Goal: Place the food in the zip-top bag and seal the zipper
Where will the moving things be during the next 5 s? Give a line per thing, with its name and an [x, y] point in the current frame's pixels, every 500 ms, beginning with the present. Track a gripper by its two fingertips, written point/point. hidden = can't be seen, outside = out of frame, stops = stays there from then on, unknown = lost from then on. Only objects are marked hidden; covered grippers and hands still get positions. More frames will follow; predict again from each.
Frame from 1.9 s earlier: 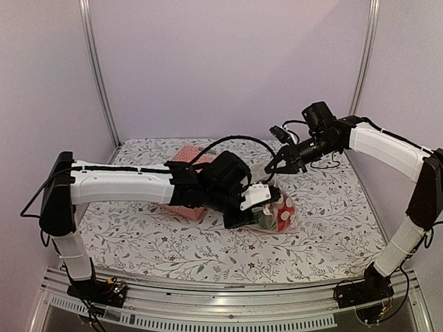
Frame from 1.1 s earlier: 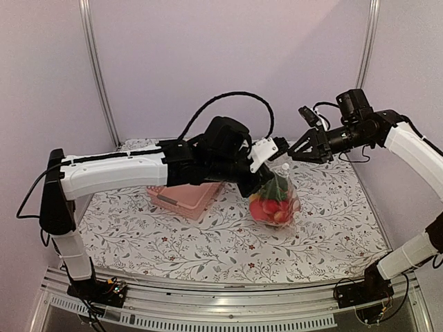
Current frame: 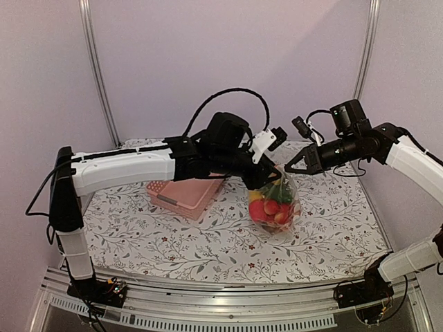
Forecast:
clear zip-top bag of toy food: [274, 199] [275, 195] [275, 196] [274, 197] [272, 196] [258, 195] [255, 201] [256, 206] [255, 204] [254, 201] [254, 200]
robot's left gripper: [273, 166]/[280, 175] [246, 117]/[263, 123] [248, 154]/[261, 154] [258, 158]/[264, 157] [254, 162]/[254, 162] [213, 149]/[222, 147] [255, 147]/[268, 156] [273, 172]/[283, 180] [273, 177]/[274, 178] [269, 168]/[269, 168] [270, 170]/[270, 170]
robot's right gripper: [286, 169]/[287, 169] [291, 172]/[292, 172] [292, 182]/[292, 181] [292, 185]/[292, 184] [289, 182]/[290, 182] [281, 174]/[282, 174] [278, 175]/[278, 174] [282, 181]/[283, 180] [285, 180]/[287, 179] [283, 181]/[287, 178] [288, 169]/[293, 166]

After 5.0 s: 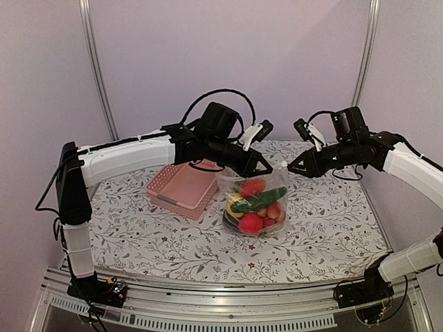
clear zip-top bag of toy food: [254, 200] [254, 201] [252, 200] [253, 197] [255, 198] [255, 199] [255, 200] [256, 198] [258, 199] [254, 201] [246, 194]
robot's left gripper: [270, 170]/[270, 170] [269, 171]/[269, 171] [268, 169]/[268, 169] [262, 142]/[273, 150] [278, 155]/[283, 161] [282, 167]/[283, 169] [281, 167]/[281, 167] [271, 165]/[271, 166] [245, 178]/[246, 179] [229, 186]/[229, 186] [227, 176]/[228, 177]
robot's right gripper: [288, 169]/[293, 166] [278, 171]/[282, 168] [281, 175]/[281, 175] [282, 171]/[282, 171] [282, 175]/[282, 175] [282, 177]/[282, 177] [283, 175]/[283, 175] [286, 168]/[286, 168] [293, 164]/[293, 164] [292, 167]/[292, 167] [293, 146]/[298, 144]

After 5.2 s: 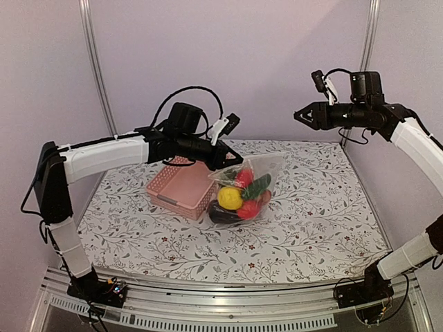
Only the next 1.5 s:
clear zip-top bag of toy food: [243, 190] [269, 185] [280, 214] [280, 214]
robot's left gripper: [240, 159]/[241, 160] [268, 190]/[269, 191] [260, 238]/[266, 250] [239, 155]/[252, 172]
robot's right gripper: [295, 117]/[302, 115] [298, 121]/[308, 121] [298, 128]/[308, 129] [307, 112]/[325, 117]

